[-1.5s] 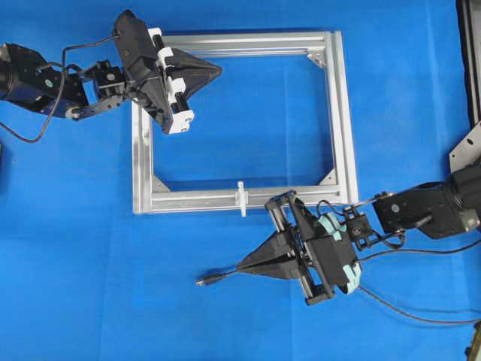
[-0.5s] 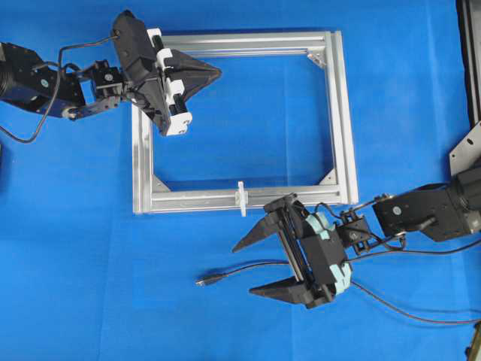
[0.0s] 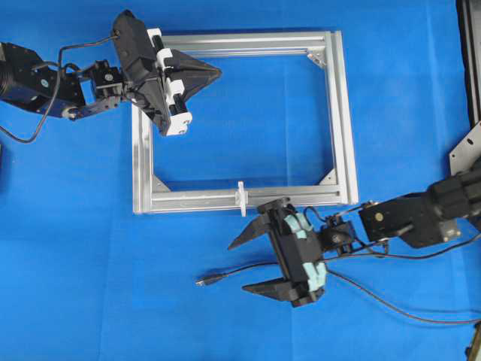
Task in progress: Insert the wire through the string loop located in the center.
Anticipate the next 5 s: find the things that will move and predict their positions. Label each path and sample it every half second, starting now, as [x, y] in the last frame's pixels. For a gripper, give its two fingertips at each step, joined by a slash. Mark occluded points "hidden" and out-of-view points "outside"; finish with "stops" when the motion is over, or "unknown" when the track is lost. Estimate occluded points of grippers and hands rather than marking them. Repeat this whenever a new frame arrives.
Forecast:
black wire with USB plug: [342, 278] [342, 276] [342, 274] [343, 272] [344, 270] [346, 269] [346, 269] [346, 269] [347, 268] [368, 252] [373, 233]
robot's right gripper: [244, 294]/[230, 248] [238, 291]/[228, 251] [233, 271]/[233, 270] [233, 272]/[233, 270] [239, 272]/[239, 271] [241, 273]/[241, 272] [241, 274]/[241, 272] [241, 274]/[241, 272] [242, 273]/[242, 272] [281, 259]/[281, 258] [291, 242]/[291, 241]

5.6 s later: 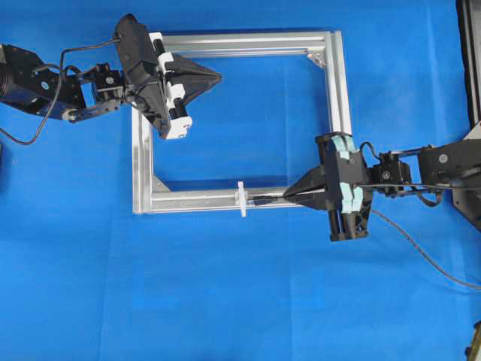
black wire with USB plug: [374, 211] [372, 209] [372, 209] [372, 209] [372, 209] [369, 210] [362, 213] [354, 215] [350, 217] stops
robot's left gripper: [217, 81]/[218, 84] [217, 81]/[218, 84] [217, 81]/[218, 84] [217, 81]/[218, 84] [217, 81]/[218, 84] [217, 81]/[218, 84] [217, 81]/[218, 84] [217, 81]/[218, 84] [216, 83]/[218, 86] [221, 112]/[222, 115] [224, 164]/[225, 168]
robot's right gripper: [286, 199]/[285, 198] [284, 196]/[284, 195] [285, 196]/[285, 195] [285, 196]/[285, 195] [285, 196]/[285, 195] [285, 196]/[284, 195] [280, 196]/[280, 194] [255, 198]/[255, 197] [246, 199]/[246, 198] stops

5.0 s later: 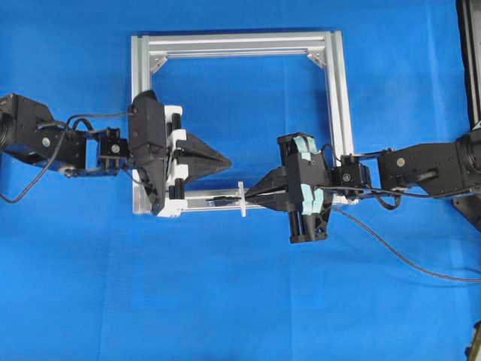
robot's left gripper: [224, 165]/[225, 168] [221, 188]/[221, 193] [221, 167]/[219, 216] [219, 172]/[218, 218] [222, 173]/[221, 218] [222, 174]/[221, 219] [222, 174]/[221, 219] [218, 197]/[218, 205] stops
robot's right gripper: [246, 199]/[246, 198] [246, 199]/[246, 198] [246, 199]/[246, 198] [246, 199]/[246, 198] [246, 199]/[246, 198] [246, 199]/[246, 198] [246, 199]/[246, 198] [246, 198]/[246, 197] [246, 198]/[246, 197] [247, 218]/[246, 178] [248, 223]/[245, 173]

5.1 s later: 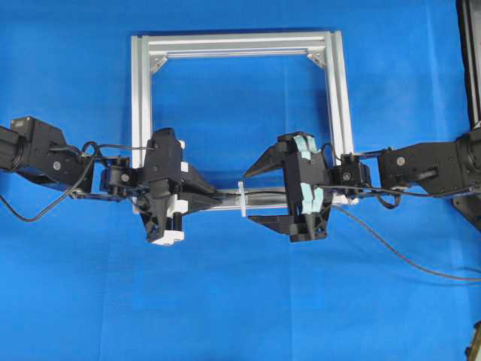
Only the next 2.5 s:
black wire with USB plug: [349, 215] [327, 227] [299, 238] stops
robot's left gripper: [216, 198]/[216, 205] [179, 197]/[179, 204] [137, 191]/[136, 198] [128, 197]/[127, 204] [129, 177]/[123, 224] [136, 177]/[130, 223]

